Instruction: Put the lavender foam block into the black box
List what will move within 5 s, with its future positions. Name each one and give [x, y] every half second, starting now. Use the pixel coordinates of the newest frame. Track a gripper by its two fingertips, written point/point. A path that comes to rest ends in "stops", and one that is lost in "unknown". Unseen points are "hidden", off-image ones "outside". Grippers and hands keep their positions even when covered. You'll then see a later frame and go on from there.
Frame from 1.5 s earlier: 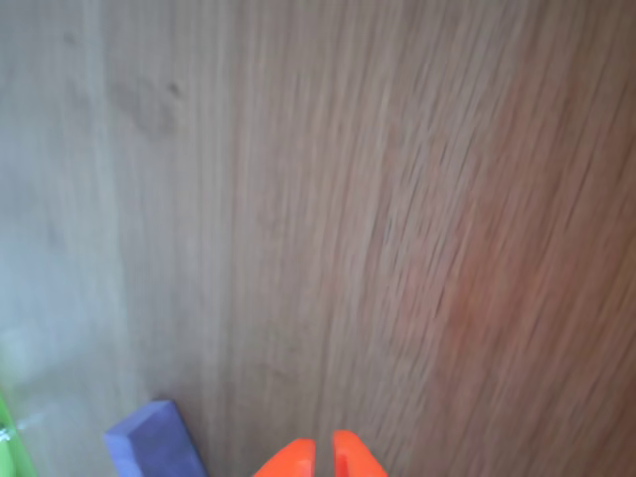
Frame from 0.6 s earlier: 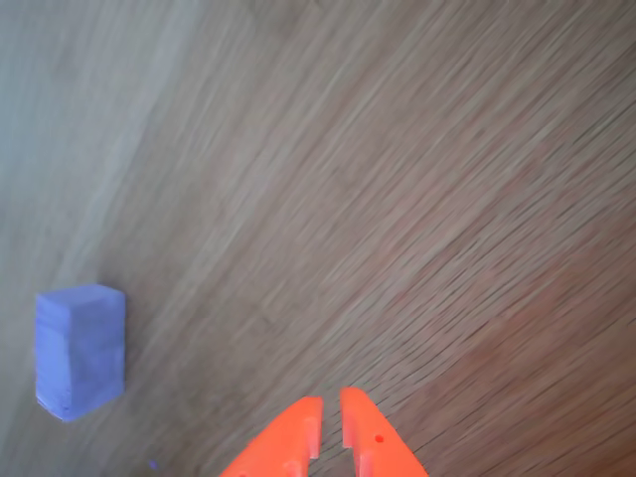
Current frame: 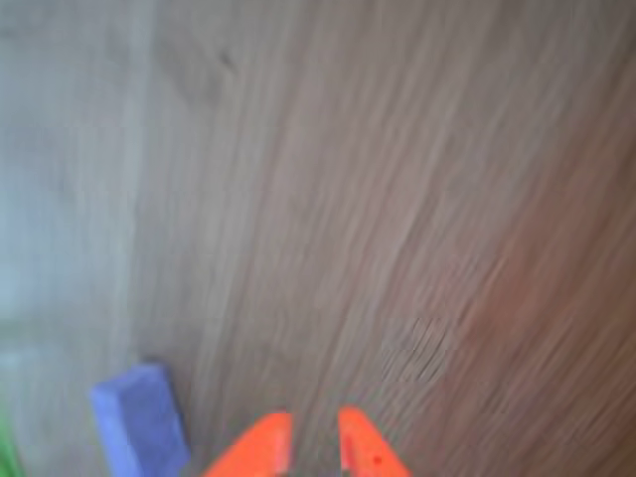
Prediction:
lavender foam block: [141, 425] [216, 385] [290, 345] [333, 312] [356, 284] [325, 252] [295, 221] [264, 189] [253, 220] [241, 251] [230, 281]
orange gripper: [286, 414]/[345, 408] [227, 413]/[344, 405] [167, 411]/[344, 402] [136, 406]/[345, 394] [124, 397]/[348, 384] [121, 395]/[348, 381] [118, 394]/[348, 378] [114, 392]/[349, 376] [117, 401]/[347, 386] [120, 410]/[346, 396] [123, 419]/[345, 407]

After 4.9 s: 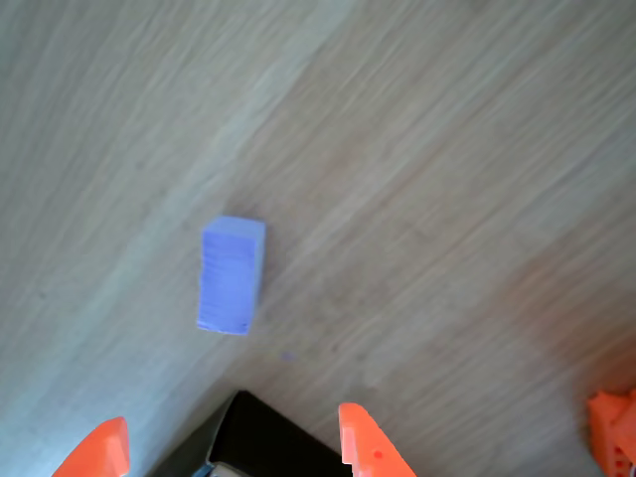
lavender foam block: [232, 275] [225, 302] [218, 330] [215, 345] [220, 343] [243, 362] [270, 386] [293, 395] [312, 393] [315, 389] [315, 384]
orange gripper: [122, 417]/[345, 404] [127, 426]/[345, 415] [131, 435]/[346, 426] [135, 437]/[347, 428] [136, 427]/[349, 418] [138, 425]/[351, 416] [139, 424]/[353, 416] [180, 417]/[358, 417] [247, 407]/[366, 419] [259, 401]/[367, 415] [258, 396]/[365, 409]

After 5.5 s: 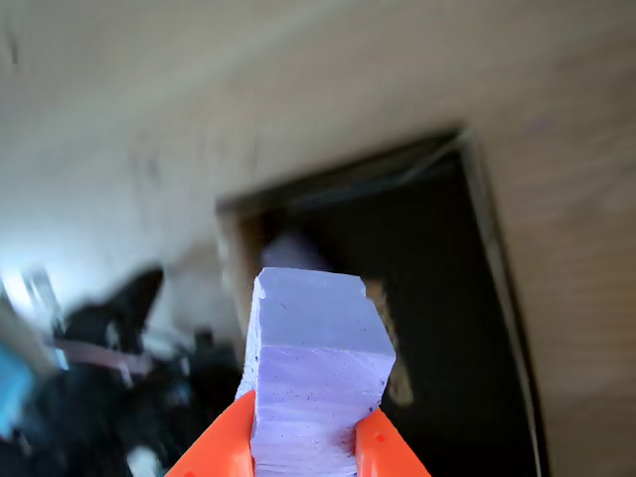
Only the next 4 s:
lavender foam block: [314, 380] [358, 300] [403, 221] hidden hidden hidden hidden hidden hidden
orange gripper: [256, 391]/[364, 402] [194, 395]/[357, 395] [131, 400]/[349, 388] [217, 407]/[346, 397] [316, 419]/[344, 411] [315, 435]/[343, 426] [317, 414]/[345, 405] [318, 396]/[346, 387] [318, 395]/[346, 386]

